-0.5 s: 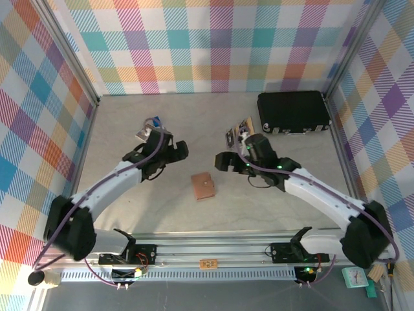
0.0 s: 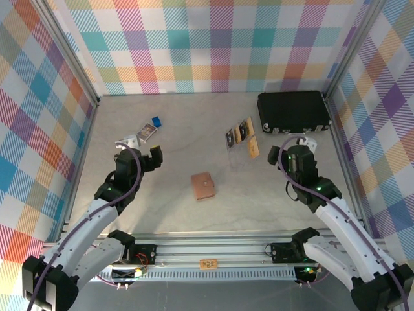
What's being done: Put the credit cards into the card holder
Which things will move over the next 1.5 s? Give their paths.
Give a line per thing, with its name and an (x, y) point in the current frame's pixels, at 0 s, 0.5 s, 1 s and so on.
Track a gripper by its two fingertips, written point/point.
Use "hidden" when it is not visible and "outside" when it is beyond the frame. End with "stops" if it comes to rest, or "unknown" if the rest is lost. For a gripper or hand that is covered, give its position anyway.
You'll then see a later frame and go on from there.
robot's left gripper: (129, 152)/(153, 147) (120, 155)/(143, 150) (131, 158)/(152, 156) (132, 154)/(153, 152)
robot's right gripper: (276, 150)/(300, 158) (293, 153)/(316, 161) (276, 152)/(298, 154) (275, 150)/(296, 151)

